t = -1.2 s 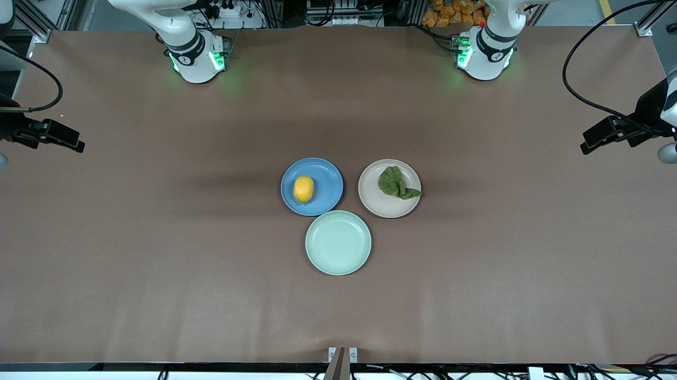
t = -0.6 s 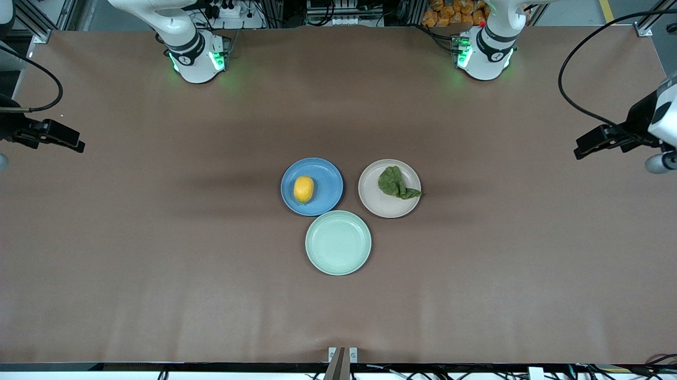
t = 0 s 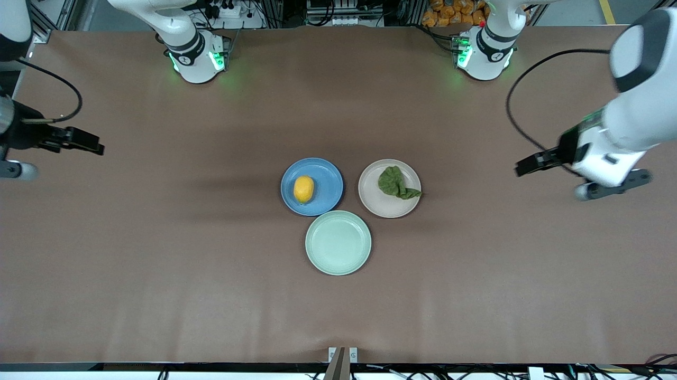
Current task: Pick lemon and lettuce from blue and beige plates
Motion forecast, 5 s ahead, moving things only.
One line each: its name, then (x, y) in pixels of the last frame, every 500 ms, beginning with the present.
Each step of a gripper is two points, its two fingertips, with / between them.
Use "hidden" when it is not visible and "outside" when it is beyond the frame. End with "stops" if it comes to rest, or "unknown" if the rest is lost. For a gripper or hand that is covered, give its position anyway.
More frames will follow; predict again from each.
yellow lemon: (304, 189) (304, 189) (304, 189) (304, 189) (304, 189) (304, 192) (304, 192) (303, 193) (293, 198) (260, 209) (222, 218)
green lettuce leaf: (397, 184) (397, 184) (397, 184) (397, 184) (397, 184) (397, 184) (397, 184) (395, 184) (389, 186) (393, 187) (443, 188)
robot's left gripper: (520, 173)/(554, 163) (458, 182)/(489, 168) (409, 189)/(433, 171) (391, 197)/(412, 179) (389, 198)/(410, 180) (392, 195)/(407, 183) (394, 195)/(402, 187) (395, 195)/(396, 193) (389, 197)/(390, 196) (391, 197)/(392, 196) (453, 202)/(454, 202)
robot's right gripper: (62, 149)/(102, 151) (116, 167)/(153, 164) (199, 192)/(232, 192) (245, 196)/(276, 200) (274, 192)/(302, 197) (287, 187)/(314, 191) (294, 185)/(320, 190) (298, 188)/(315, 190) (288, 191)/(305, 193) (251, 199)/(270, 199) (211, 214)/(230, 212)

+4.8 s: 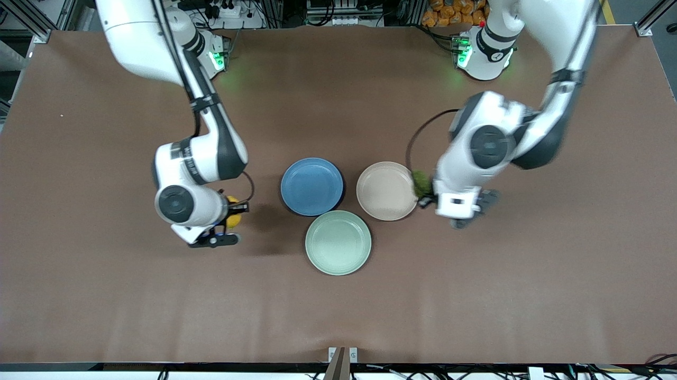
yellow lemon: (232, 216) (199, 222) (177, 221) (170, 217) stops
green lettuce leaf: (424, 187) (485, 190) (504, 194) (489, 200) stops
robot's left gripper: (427, 198)/(428, 197) (507, 207)/(508, 207) (505, 207)/(506, 206) (505, 219)/(523, 210) (544, 214)/(578, 201) (566, 196)/(605, 186) (572, 187)/(612, 176) (575, 170)/(617, 160) (564, 165)/(607, 156) (571, 163)/(613, 158) (578, 161)/(622, 161)
robot's right gripper: (223, 210)/(242, 209) (186, 220)/(205, 217) (170, 219)/(187, 215) (161, 214)/(178, 210) (153, 214)/(179, 208) (137, 207)/(165, 204) (118, 180)/(147, 179) (101, 150)/(132, 148) (69, 133)/(105, 130) (36, 114)/(78, 113) (31, 116)/(73, 118)

